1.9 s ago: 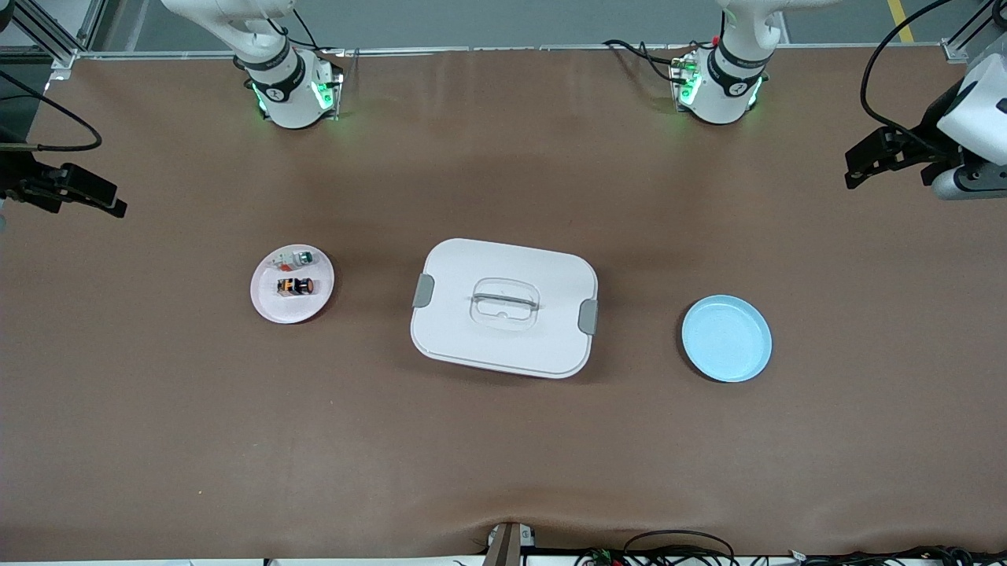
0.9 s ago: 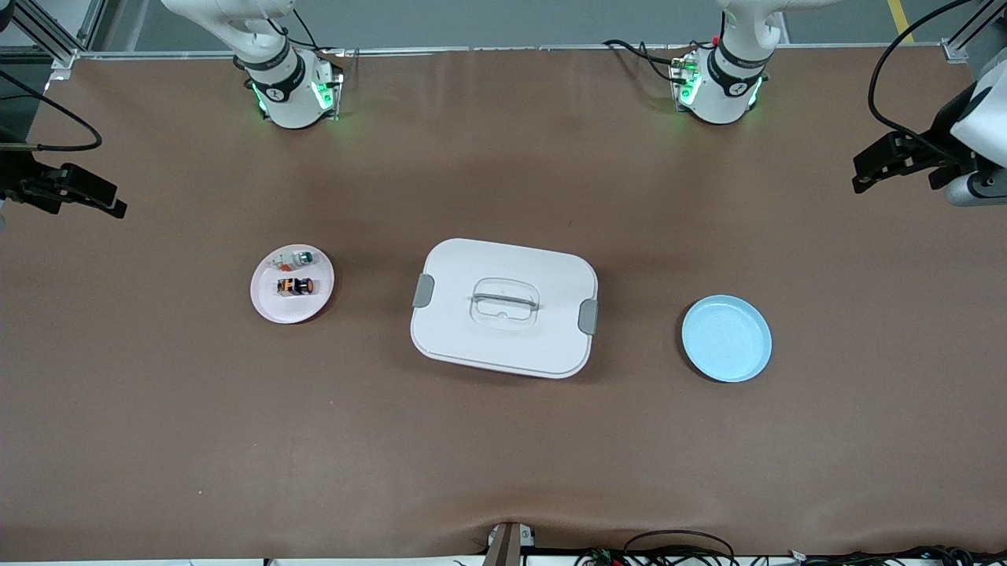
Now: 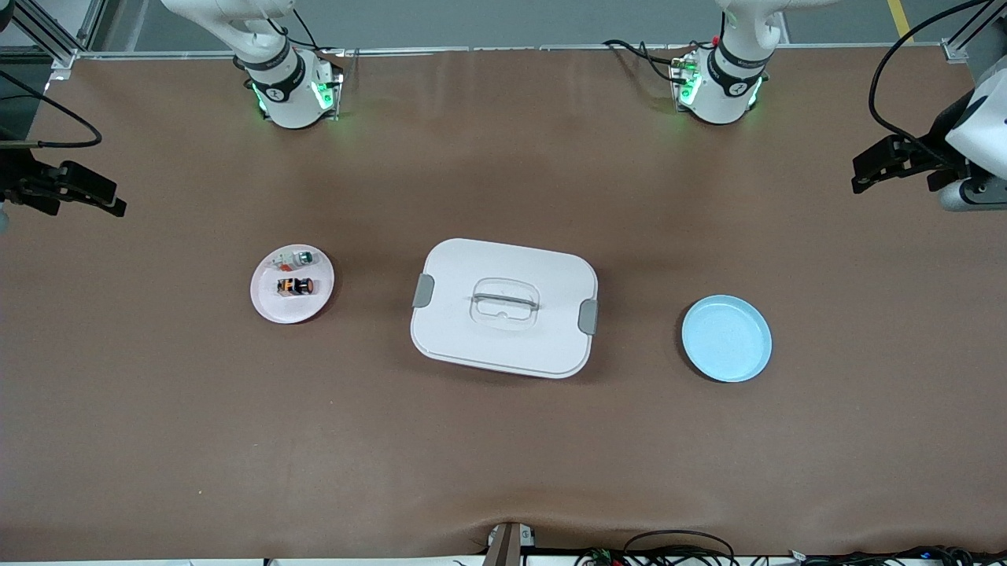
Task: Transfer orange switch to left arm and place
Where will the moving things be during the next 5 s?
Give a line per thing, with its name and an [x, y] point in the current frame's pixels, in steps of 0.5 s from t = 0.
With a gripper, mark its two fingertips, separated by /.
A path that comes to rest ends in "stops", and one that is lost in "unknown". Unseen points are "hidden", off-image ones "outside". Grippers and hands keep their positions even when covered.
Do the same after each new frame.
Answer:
robot's left gripper: [855, 188]/[924, 186] [853, 197]/[921, 195] [854, 197]/[922, 195] [854, 197]/[922, 195] [853, 197]/[921, 195] [853, 197]/[921, 196] [851, 200]/[918, 198] [846, 203]/[913, 202] stops
robot's right gripper: [61, 209]/[122, 211] [60, 210]/[121, 211] [53, 213]/[116, 214] [69, 231]/[130, 233] [124, 252]/[179, 255] [197, 282]/[245, 283] [249, 291]/[292, 291] [266, 294]/[306, 293] stops

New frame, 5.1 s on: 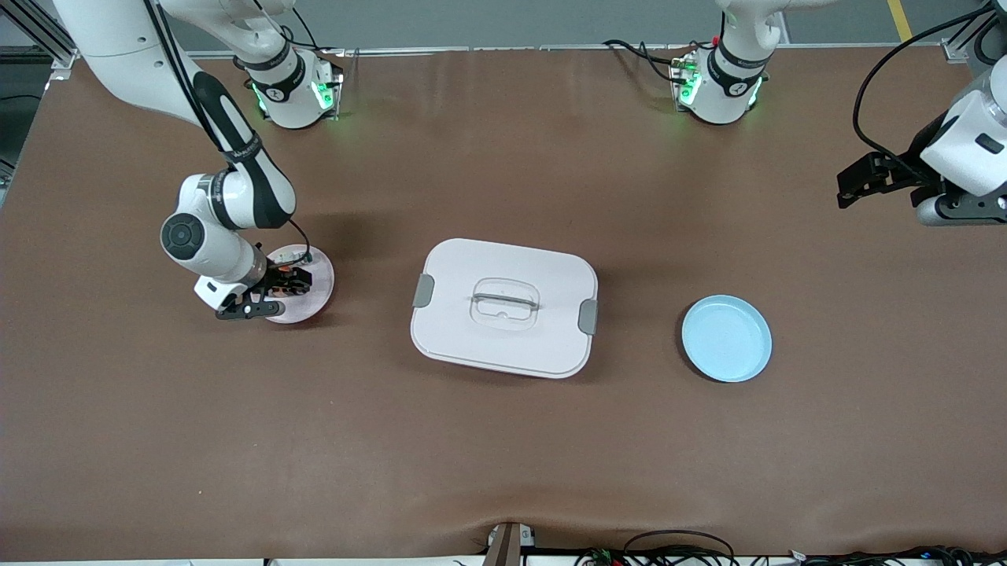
orange and black switch: [296, 285] [314, 285] [333, 285] [406, 273] [489, 259] [571, 250] [616, 239] [628, 229] stops
robot's left gripper: [841, 203]/[908, 202] [841, 203]/[908, 202] [841, 203]/[907, 202] [839, 203]/[906, 202] [803, 200]/[866, 204] [728, 201]/[783, 208] [680, 231]/[722, 238] [641, 238]/[682, 247] [618, 233]/[652, 242] [617, 224]/[648, 231] [622, 221]/[644, 228]
robot's right gripper: [265, 291]/[303, 287] [274, 290]/[303, 287] [308, 283]/[337, 285] [397, 259]/[426, 274] [486, 244]/[507, 273] [572, 237]/[579, 275] [626, 227]/[626, 267] [636, 219]/[635, 260] [646, 214]/[644, 256] stops

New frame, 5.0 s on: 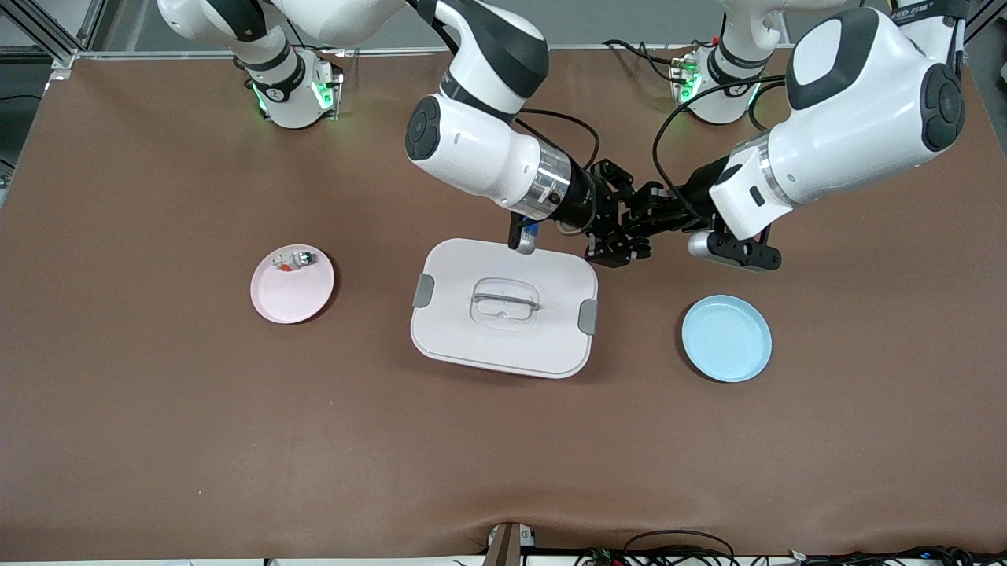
orange and black switch: [634, 225] [634, 226] [632, 233] [653, 248] [704, 264] [745, 289] [747, 318] [740, 330] [733, 333] stops
robot's left gripper: [622, 221]/[644, 228] [626, 223]/[645, 228] [627, 224]/[646, 229] [646, 232]/[666, 237] [699, 249]/[722, 258] [748, 272]/[766, 289] [751, 306]/[761, 326] [748, 321]/[756, 340] [736, 321]/[742, 339] [735, 325]/[741, 343] [734, 322]/[747, 361]
robot's right gripper: [648, 212]/[646, 254] [646, 202]/[646, 257] [624, 207]/[632, 260] [576, 216]/[594, 265] [499, 230]/[537, 262] [407, 276]/[456, 287] [310, 312]/[362, 305] [212, 298]/[266, 287] [122, 263]/[183, 258] [87, 239]/[152, 236] [78, 238]/[145, 240]

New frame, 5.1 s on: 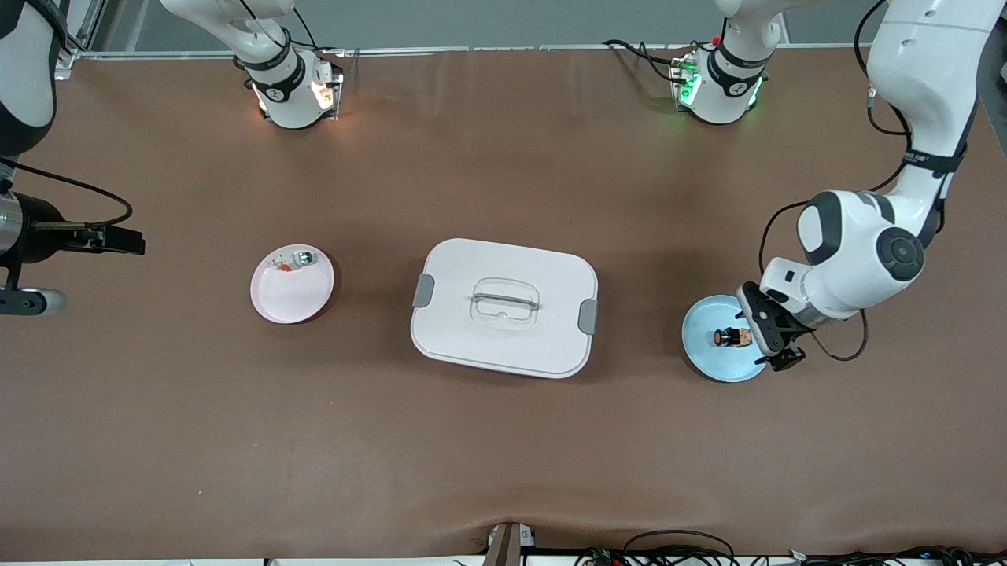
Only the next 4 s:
robot's left gripper: [738, 320]/[757, 361] [762, 288]/[796, 329] [789, 236]/[842, 259] [820, 212]/[880, 217] [838, 202]/[902, 204] [854, 201]/[923, 199] [849, 185]/[917, 180] stops
robot's right gripper: [74, 244]/[141, 247] [67, 226]/[132, 229] [73, 228]/[136, 231] [76, 215]/[138, 219] [76, 211]/[138, 218] [77, 211]/[139, 218] [72, 212]/[135, 218] [68, 212]/[129, 218] [66, 219]/[127, 225]

